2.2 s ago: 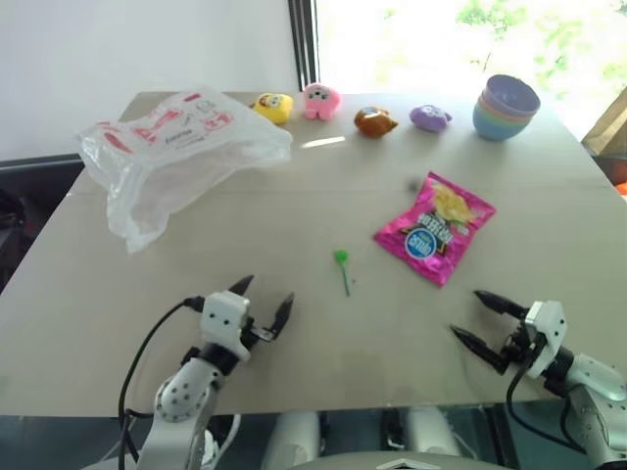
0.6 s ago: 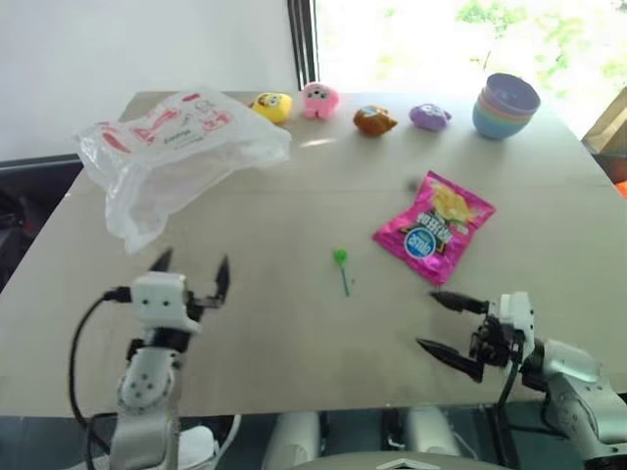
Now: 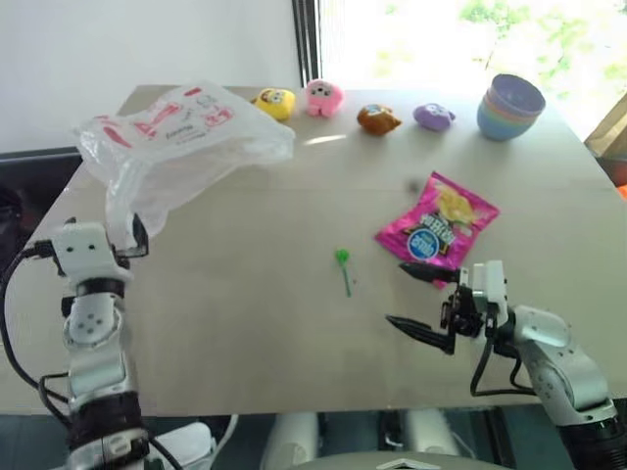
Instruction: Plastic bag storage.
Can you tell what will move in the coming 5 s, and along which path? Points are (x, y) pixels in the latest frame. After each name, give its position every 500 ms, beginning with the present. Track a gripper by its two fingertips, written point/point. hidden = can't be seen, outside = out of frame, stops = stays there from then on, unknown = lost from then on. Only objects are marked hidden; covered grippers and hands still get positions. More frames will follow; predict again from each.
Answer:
white plastic bag with red print: (176, 150) (175, 150) (178, 154) (181, 163) (189, 168) (187, 175) (178, 178) (175, 181) (172, 183) (211, 176) (249, 168)
green lollipop: (343, 267) (343, 267) (342, 267) (339, 266) (330, 251) (314, 217) (311, 212) (305, 214) (296, 212) (296, 148) (296, 83)
left gripper: (73, 217)/(135, 212) (104, 204)/(133, 203) (135, 205)/(140, 204) (156, 212)/(160, 211) (185, 203)/(189, 202) (196, 212)/(199, 212) (178, 228)/(181, 228) (176, 235)/(180, 235) (195, 243)/(199, 243) (237, 238)/(240, 238) (278, 233)/(281, 234)
right gripper: (385, 316)/(399, 264) (372, 305)/(389, 259) (355, 293)/(372, 258) (339, 280)/(349, 265) (345, 265)/(351, 258) (336, 241)/(347, 225) (319, 229)/(332, 210) (311, 223)/(323, 207) (298, 214)/(305, 210) (297, 156)/(303, 152) (297, 97)/(301, 94)

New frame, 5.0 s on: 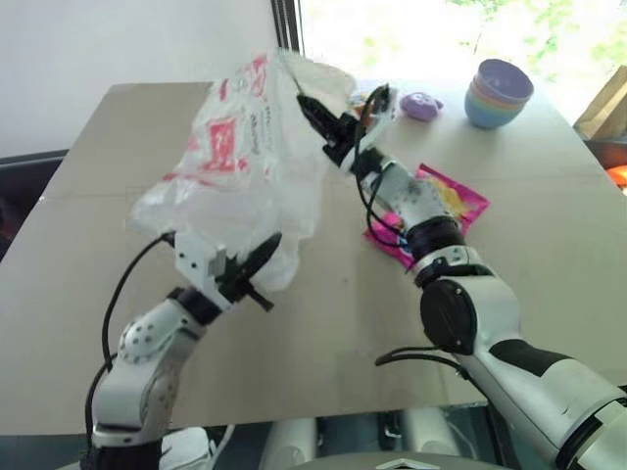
white plastic bag with red print: (249, 168) (311, 155) (345, 159) (347, 158) (343, 162) (345, 163) (345, 162) (344, 162) (346, 163) (345, 163) (351, 164)
green lollipop: (296, 83) (326, 138) (335, 194) hidden hidden hidden hidden hidden hidden hidden hidden
pink snack packet: (427, 220) (426, 221) (432, 225) (433, 225) (427, 223) (431, 212) (475, 189) (483, 205) (391, 235) (357, 184) (350, 186)
left gripper: (278, 233)/(281, 234) (278, 198)/(281, 199) (281, 177)/(283, 178) (276, 174)/(279, 176) (284, 177)/(287, 178) (287, 178)/(290, 179) (290, 178)/(293, 180) (294, 179)/(296, 181) (295, 182)/(298, 184) (301, 185)/(304, 187) (309, 186)/(312, 188)
right gripper: (297, 97)/(301, 94) (324, 136)/(330, 132) (336, 155)/(361, 151) (435, 212)/(471, 202) (435, 229)/(447, 220) (424, 220)/(430, 212) (461, 193)/(465, 187) (474, 199)/(478, 192) (385, 226)/(388, 221) (344, 189)/(353, 181) (351, 241)/(376, 219)

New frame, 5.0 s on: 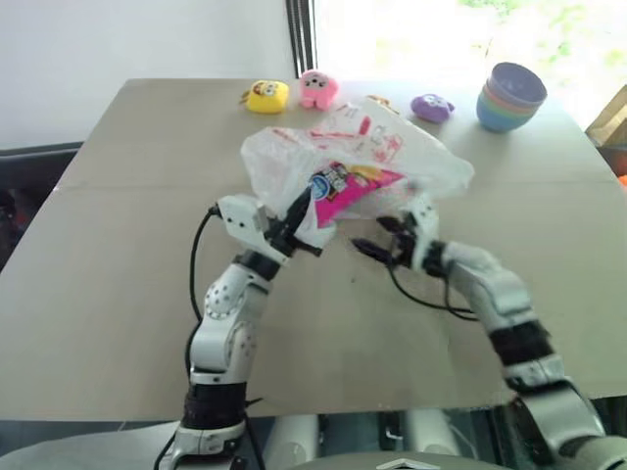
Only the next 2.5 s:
white plastic bag with red print: (351, 164) (353, 157) (359, 148) (365, 117) (367, 154) (370, 190)
pink snack packet: (350, 186) (351, 179) (356, 170) (377, 143) hidden hidden
left gripper: (309, 186)/(312, 188) (306, 170)/(309, 172) (299, 149)/(301, 151) (269, 83)/(275, 85) (255, 173)/(277, 180) (242, 264)/(279, 274)
right gripper: (351, 241)/(376, 219) (402, 202)/(421, 183) (445, 149)/(454, 139) (491, 68)/(499, 61) (486, 161)/(504, 148) (481, 254)/(508, 236)

